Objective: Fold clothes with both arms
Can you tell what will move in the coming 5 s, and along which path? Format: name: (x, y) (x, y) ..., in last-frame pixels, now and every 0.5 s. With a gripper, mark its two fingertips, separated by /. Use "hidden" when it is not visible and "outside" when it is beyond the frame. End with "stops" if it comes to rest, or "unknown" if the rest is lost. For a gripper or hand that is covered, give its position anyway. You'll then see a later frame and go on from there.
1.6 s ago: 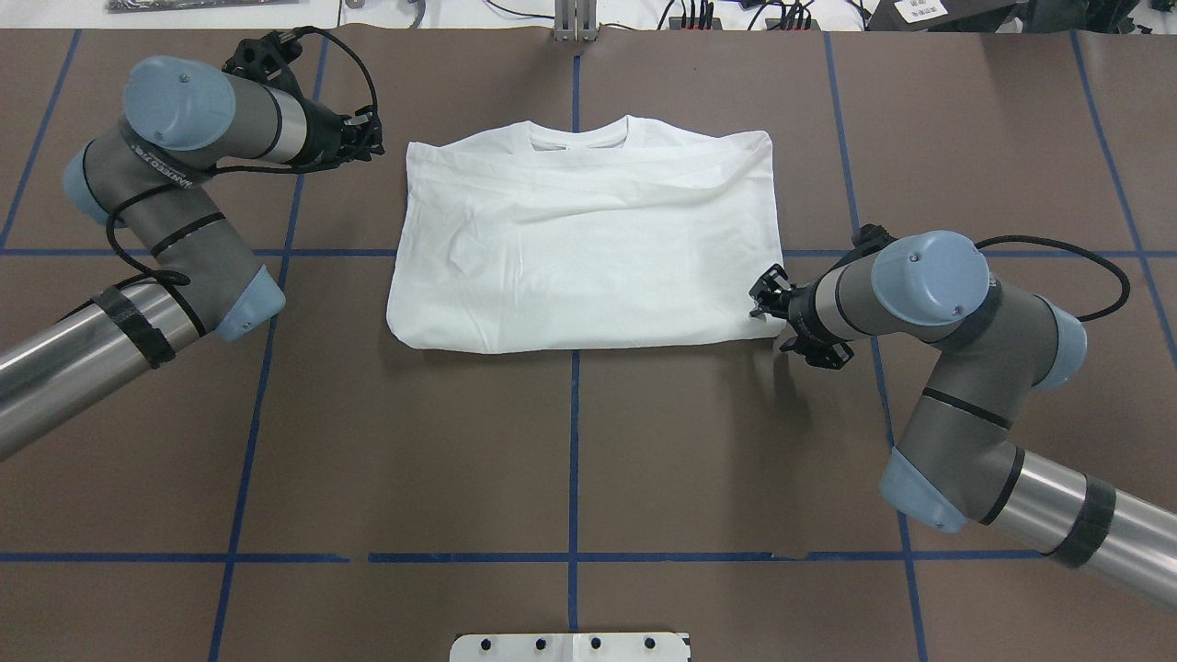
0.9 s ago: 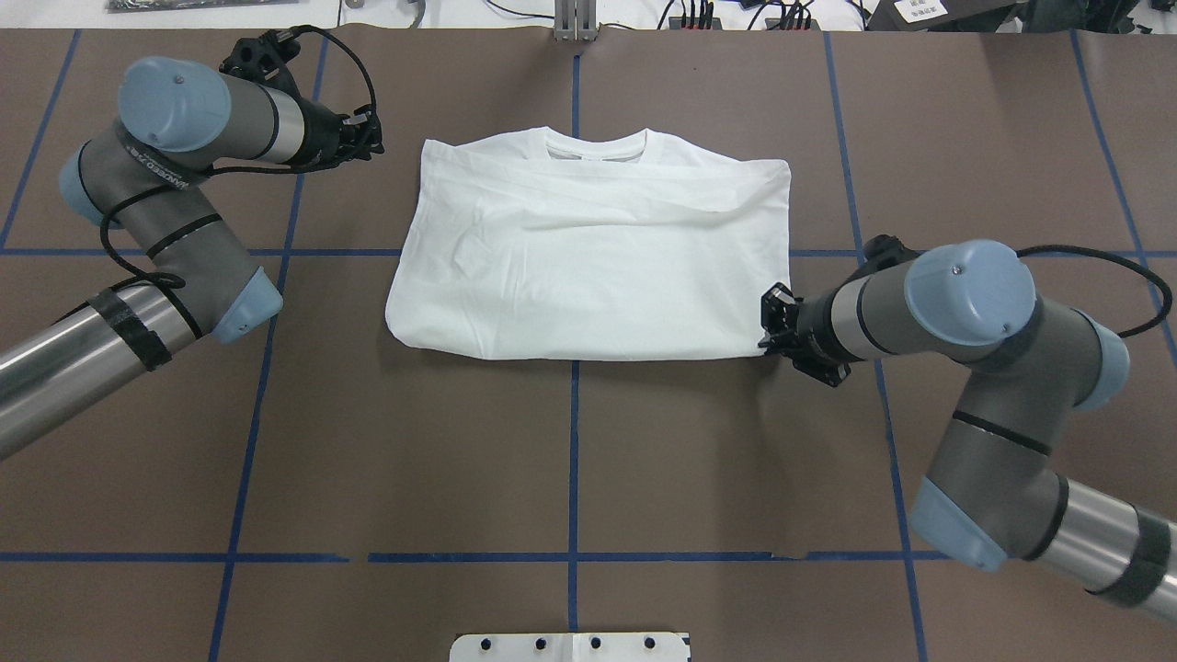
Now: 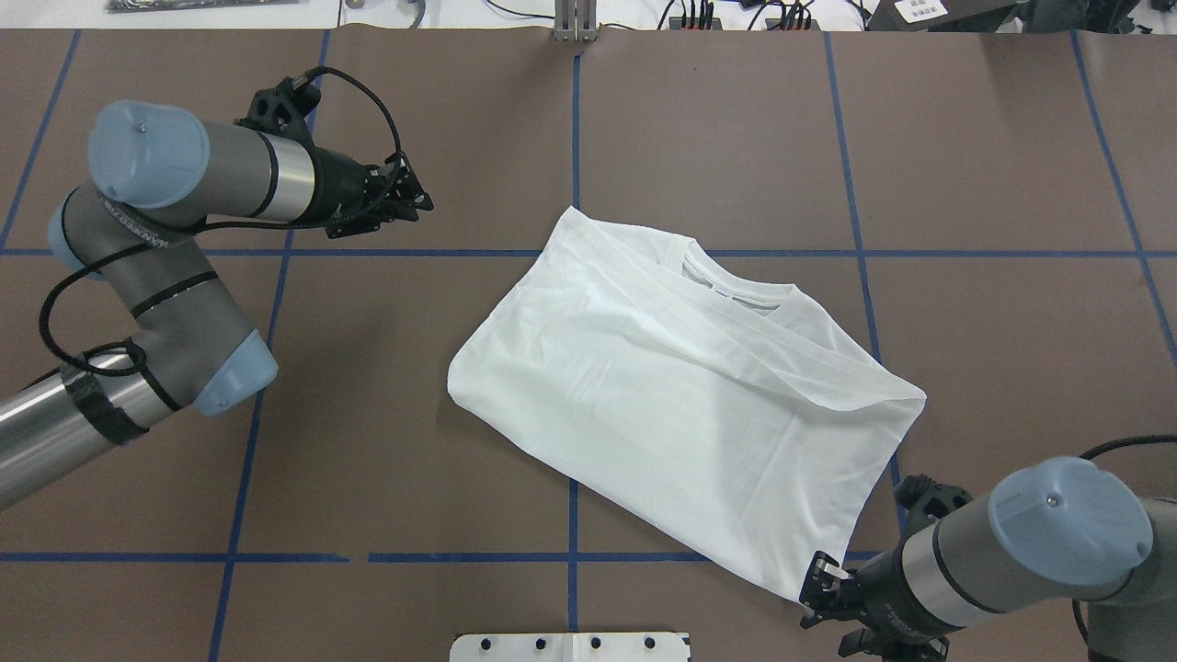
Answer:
white T-shirt: (688, 399) (688, 399) (687, 398) (682, 394) (677, 390) (618, 348) (605, 312) stops
robot's left gripper: (417, 211)/(429, 202) (436, 330)/(456, 314) (457, 403)/(484, 381) (461, 413)/(485, 395) (459, 362)/(460, 361) (457, 214)/(457, 213) (485, 152)/(486, 152) (488, 163)/(503, 153) (429, 202)/(445, 192) (405, 212)/(421, 202) (398, 217)/(415, 206)
robot's right gripper: (808, 620)/(835, 641) (810, 440)/(871, 503) (831, 322)/(881, 388) (831, 317)/(881, 383) (830, 315)/(879, 381) (815, 303)/(864, 370) (794, 278)/(843, 342) (724, 296)/(778, 347) (667, 331)/(734, 361) (649, 378)/(720, 382) (653, 415)/(710, 407)

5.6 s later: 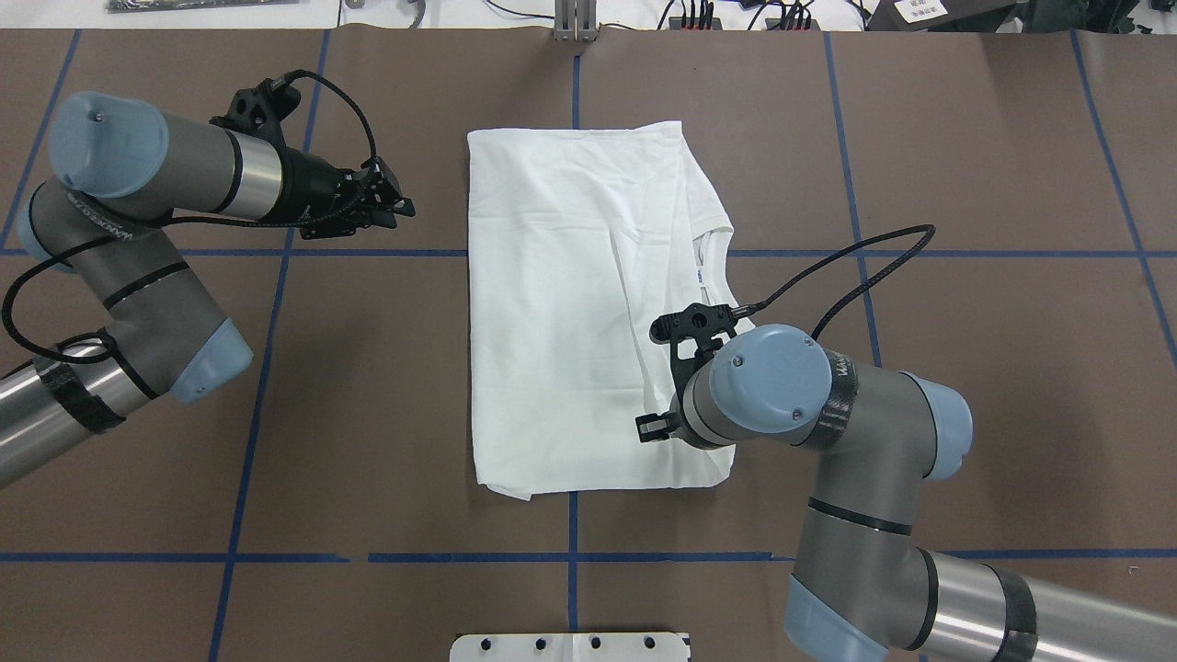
robot's right gripper: (669, 430)/(686, 426) (688, 422)/(688, 422) (736, 431)/(736, 431) (746, 435)/(746, 435) (721, 433)/(765, 437) (702, 413)/(759, 460) (697, 428)/(745, 484) (698, 433)/(745, 487) (699, 437)/(744, 489) stops

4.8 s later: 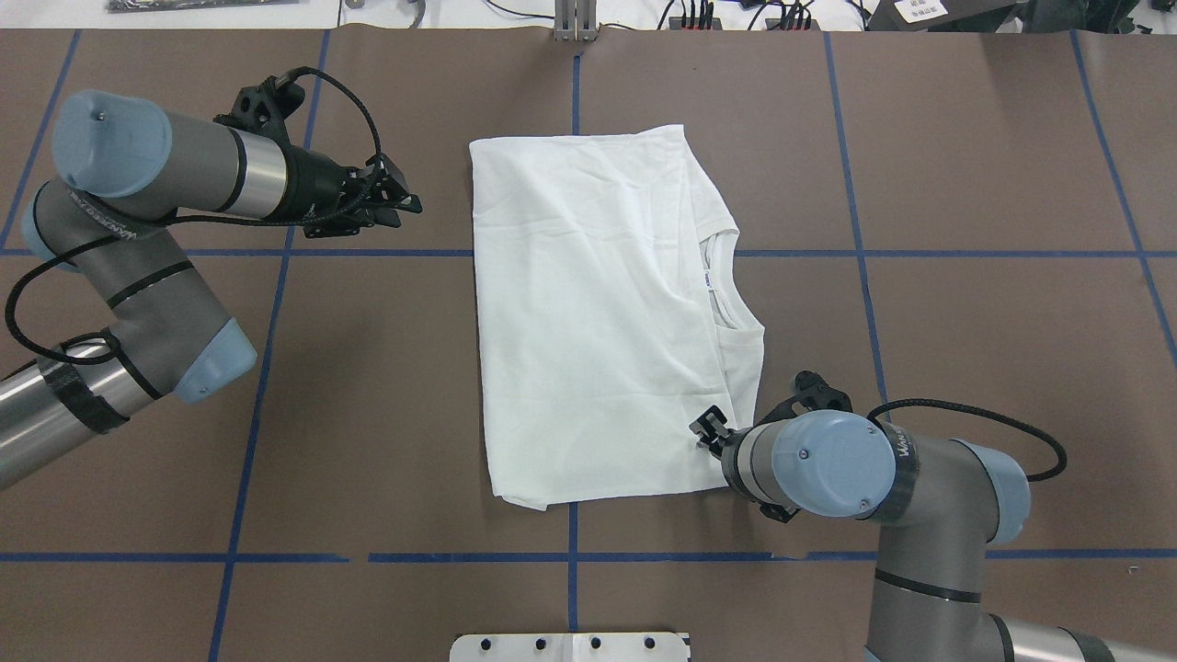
white T-shirt: (611, 318) (611, 319) (611, 319) (611, 321) (613, 330) (614, 333) (614, 333) (614, 333) (612, 338) (616, 346) (613, 299)
robot's left gripper: (401, 219)/(420, 205) (399, 219)/(419, 205) (399, 219)/(418, 205) (417, 256)/(436, 240) (431, 410)/(451, 393) (478, 496)/(501, 479) (479, 502)/(502, 485) (483, 504)/(499, 492) (494, 504)/(496, 502) (506, 496)/(509, 494) (519, 353)/(522, 350)
robot's right gripper: (704, 441)/(744, 487) (713, 453)/(732, 475) (720, 458)/(724, 462) (720, 462)/(723, 467) (717, 474)/(721, 479) (718, 475)/(722, 481) (718, 476)/(722, 481) (712, 475)/(716, 480) (712, 475)/(716, 480) (721, 470)/(726, 475) (714, 366)/(718, 372)

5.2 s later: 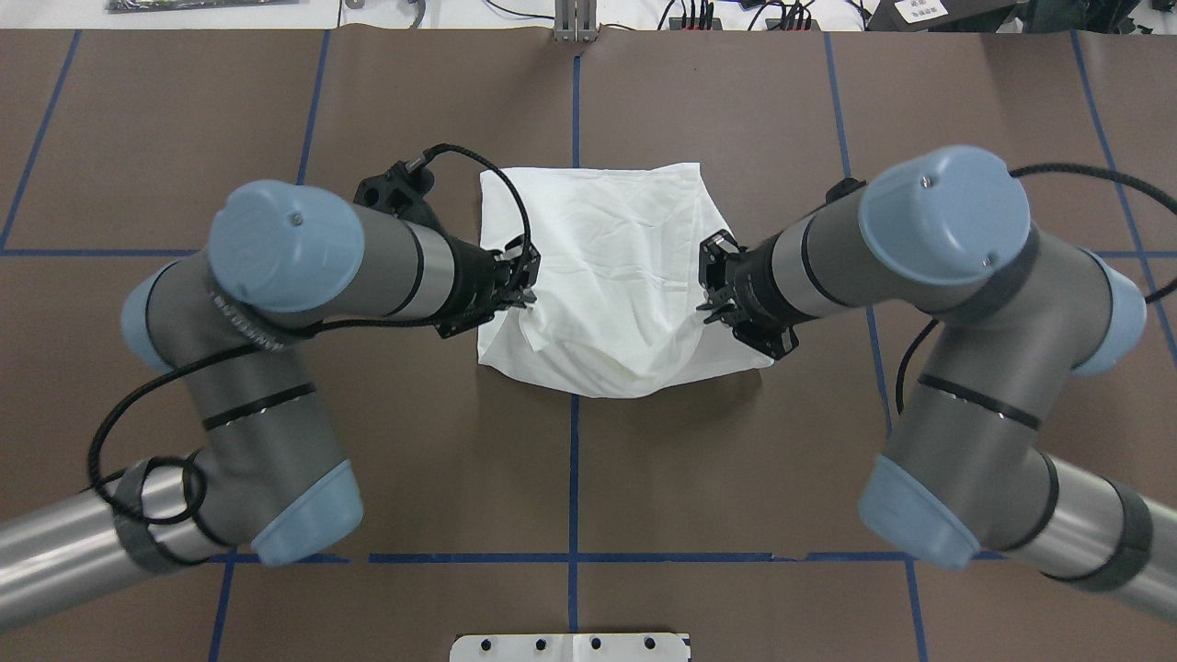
white T-shirt: (612, 281) (616, 256) (613, 233) (609, 208) stops
robot's left gripper: (525, 296)/(528, 294) (513, 190)/(516, 188) (515, 156)/(517, 155) (509, 105)/(514, 101) (452, 81)/(496, 43) (365, 114)/(421, 91) (163, 84)/(223, 91) outside outside outside outside
robot's right gripper: (705, 311)/(708, 317) (698, 216)/(702, 221) (688, 167)/(692, 171) (698, 131)/(715, 148) (727, 84)/(778, 125) (811, 97)/(868, 127) (994, 133)/(1059, 149) (1172, 184)/outside outside outside outside

